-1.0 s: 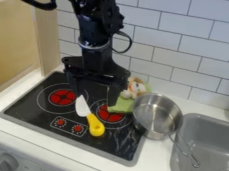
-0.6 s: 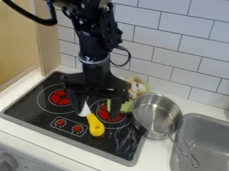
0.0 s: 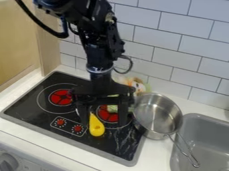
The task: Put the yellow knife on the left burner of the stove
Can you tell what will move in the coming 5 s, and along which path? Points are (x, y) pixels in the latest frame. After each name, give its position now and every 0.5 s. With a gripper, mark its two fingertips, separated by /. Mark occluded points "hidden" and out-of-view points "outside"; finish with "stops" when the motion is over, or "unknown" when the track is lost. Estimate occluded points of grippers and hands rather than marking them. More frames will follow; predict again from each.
toy knife with yellow handle: (89, 116) (89, 116) (89, 116) (95, 115) (95, 111) (93, 102) (85, 79) (76, 78) (68, 83) (61, 87) (60, 86)
black robot gripper: (85, 125)/(122, 126) (83, 125)/(118, 126) (82, 127)/(115, 127) (88, 127)/(109, 127) (87, 122)/(107, 122) (86, 113)/(106, 113) (76, 89)/(95, 89) (67, 87)/(84, 88) (60, 91)/(75, 93) (53, 94)/(68, 96) (48, 94)/(68, 96)

